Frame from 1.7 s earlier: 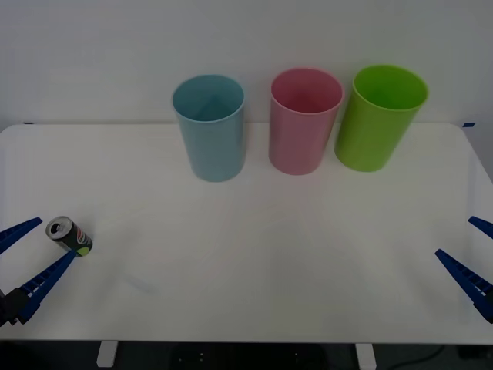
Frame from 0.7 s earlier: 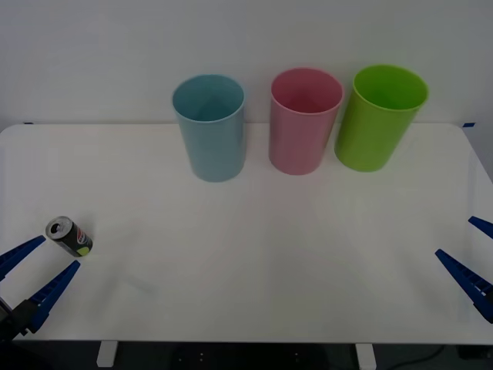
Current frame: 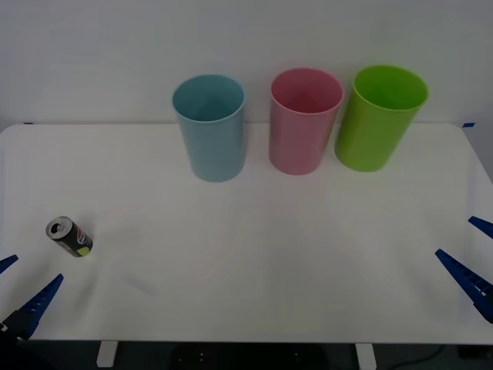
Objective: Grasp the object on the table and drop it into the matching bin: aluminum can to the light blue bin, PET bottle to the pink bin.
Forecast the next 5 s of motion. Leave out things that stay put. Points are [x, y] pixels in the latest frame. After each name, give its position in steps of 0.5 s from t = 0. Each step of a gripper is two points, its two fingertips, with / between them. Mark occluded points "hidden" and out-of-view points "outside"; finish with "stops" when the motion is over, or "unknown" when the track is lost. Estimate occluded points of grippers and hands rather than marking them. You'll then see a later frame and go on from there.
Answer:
black Pepsi can: [70, 237] [70, 237] [70, 237] [70, 237] [70, 237] [70, 237] [70, 237] [70, 237] [74, 234] [75, 223] [81, 199]
robot's left gripper: [59, 273]/[17, 256] [38, 290]/outside [46, 287]/outside [70, 277]/[23, 272] [86, 257]/[43, 256] [92, 242]/[51, 241] [99, 230]/[59, 230] [97, 228]/[65, 228] [83, 228]/[81, 228] [83, 219]/[80, 219] [93, 194]/[91, 194]

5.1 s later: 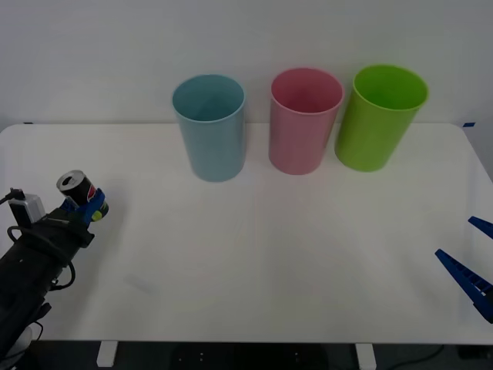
black Pepsi can: [82, 196] [94, 160] [111, 116] [138, 81] [160, 65] [177, 64] [193, 63] hidden hidden hidden hidden
robot's left gripper: [94, 190]/[91, 189] [107, 155]/[104, 154] [123, 109]/[121, 109] [152, 71]/[149, 71] [181, 52]/[179, 51] [206, 46]/[203, 46] [210, 48]/[203, 47] [221, 47]/[186, 42] [206, 51]/[172, 48] [168, 78]/[137, 67] [125, 119]/[96, 101]

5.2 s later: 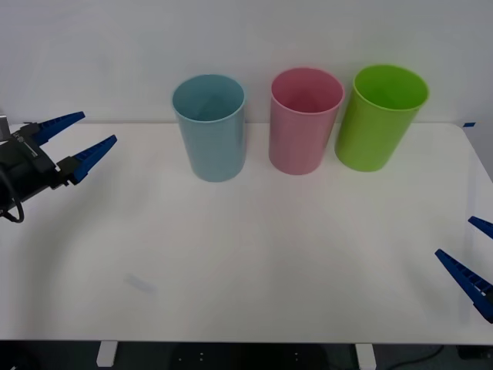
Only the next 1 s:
robot's left gripper: [111, 136]/[81, 115] [78, 186]/[44, 158] [64, 224]/[30, 193]

